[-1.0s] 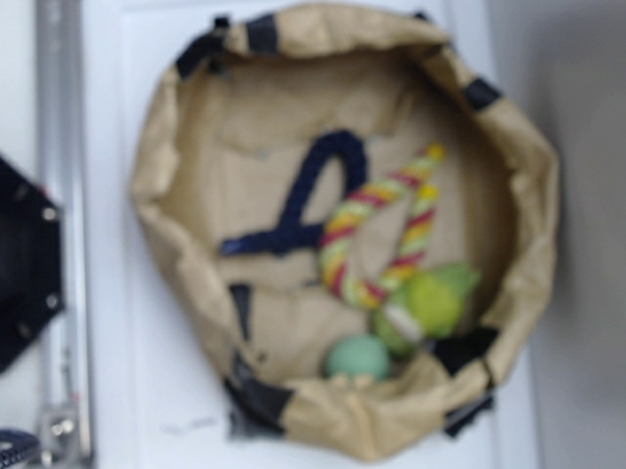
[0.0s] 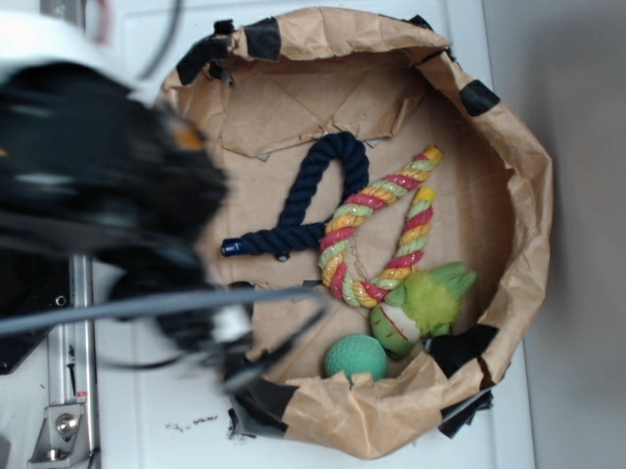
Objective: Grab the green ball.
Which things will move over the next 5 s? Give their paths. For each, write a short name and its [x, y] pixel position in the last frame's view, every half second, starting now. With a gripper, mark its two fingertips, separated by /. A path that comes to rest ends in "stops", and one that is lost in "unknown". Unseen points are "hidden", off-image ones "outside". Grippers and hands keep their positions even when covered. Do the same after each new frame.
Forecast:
green ball: [356, 362] [357, 363] [362, 369] [363, 380] [359, 376] [333, 371] [331, 358] [337, 346] [329, 350] [326, 367] [317, 367]
black robot gripper: [161, 269]/[225, 329] [262, 284]/[337, 351] [291, 286]/[383, 362] [301, 323]/[388, 384] [328, 351]/[385, 384] [309, 356]/[339, 373] [271, 276]/[292, 292] [252, 250]/[306, 298] [281, 261]/[369, 343] [298, 340]/[357, 390] [294, 352]/[340, 387]

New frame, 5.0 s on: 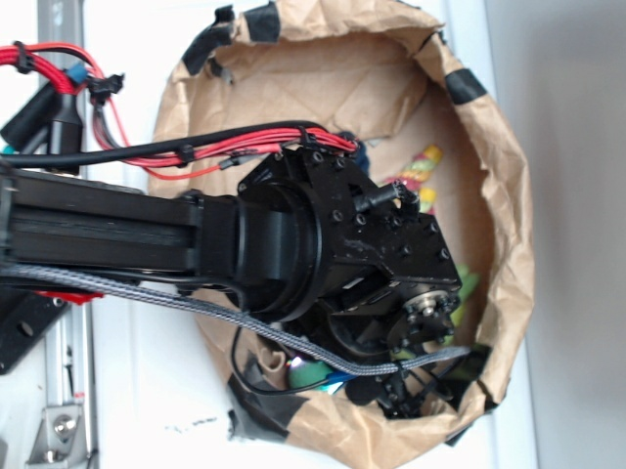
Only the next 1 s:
green ball: [317, 367] [295, 291] [288, 192]
black robot gripper: [294, 352]/[340, 387] [279, 268]/[319, 327] [271, 169]/[308, 220]

